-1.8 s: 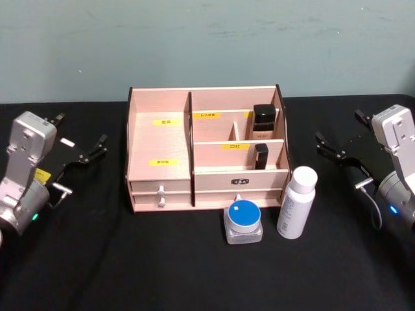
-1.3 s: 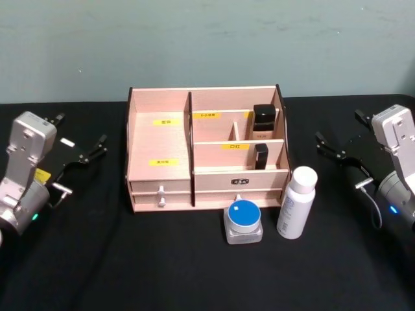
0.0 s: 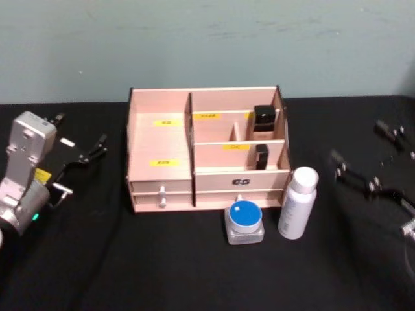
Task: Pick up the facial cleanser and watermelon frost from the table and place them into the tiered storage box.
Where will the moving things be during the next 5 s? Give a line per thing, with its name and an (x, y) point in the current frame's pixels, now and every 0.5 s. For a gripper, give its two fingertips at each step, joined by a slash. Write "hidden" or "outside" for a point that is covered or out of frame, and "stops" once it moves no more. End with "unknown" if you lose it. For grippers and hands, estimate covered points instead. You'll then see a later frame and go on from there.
white cleanser bottle: (297, 203) (297, 203) (297, 203) (297, 203) (297, 203) (297, 203) (297, 203) (297, 203) (298, 202) (269, 163) (240, 126)
robot's right gripper: (335, 155)/(378, 127) (326, 193)/(368, 162) (313, 205)/(351, 175) (304, 212)/(340, 185) (294, 212)/(328, 185) (282, 207)/(315, 181) (279, 201)/(311, 177) (280, 200)/(310, 177) (285, 196)/(305, 181) (279, 193)/(299, 177) (221, 121)/(242, 102)

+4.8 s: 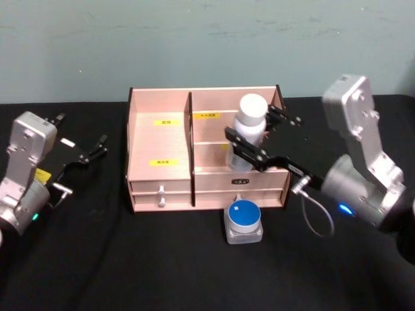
white cleanser bottle: (247, 133) (230, 115) (225, 104) (225, 102) (223, 105) (221, 112) (219, 119) stops
robot's right gripper: (231, 130)/(252, 110) (214, 111)/(235, 93) (210, 100)/(230, 83) (212, 95)/(232, 80) (209, 99)/(229, 83) (207, 108)/(226, 93) (206, 117)/(225, 102) (205, 119)/(227, 101) (208, 110)/(240, 83) (239, 156)/(272, 124) (246, 216)/(279, 187)

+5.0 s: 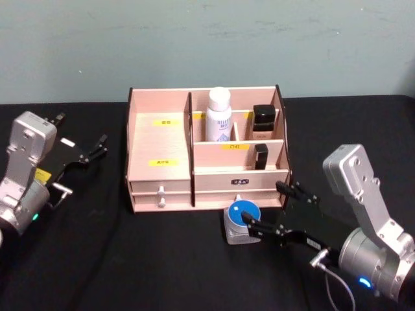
cream jar with blue lid: (243, 223) (243, 223) (243, 223) (242, 223) (241, 222) (240, 222) (239, 223) (238, 224) (226, 213) (199, 189) (172, 165)
robot's right gripper: (246, 216)/(279, 187) (249, 231)/(282, 205) (240, 235)/(272, 210) (231, 235)/(262, 209) (226, 233)/(256, 207) (224, 232)/(254, 205) (227, 228)/(251, 207) (228, 227)/(250, 208) (226, 221)/(247, 200) (199, 195)/(221, 172) (160, 165)/(183, 143)

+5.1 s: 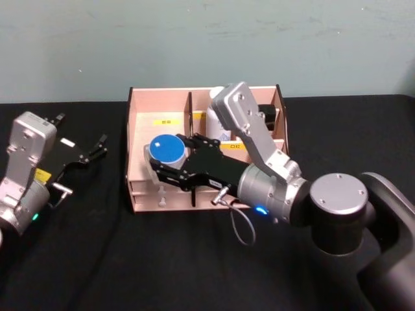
cream jar with blue lid: (167, 160) (167, 149) (168, 142) (169, 143) (167, 144) stops
robot's right gripper: (156, 162)/(179, 140) (156, 150)/(178, 131) (157, 142)/(180, 123) (158, 143)/(180, 125) (154, 147)/(185, 123) (157, 127)/(190, 98) (189, 117)/(227, 86) (243, 116)/(286, 90) (296, 107)/(340, 92) (298, 123)/(339, 110) (298, 122)/(339, 109)

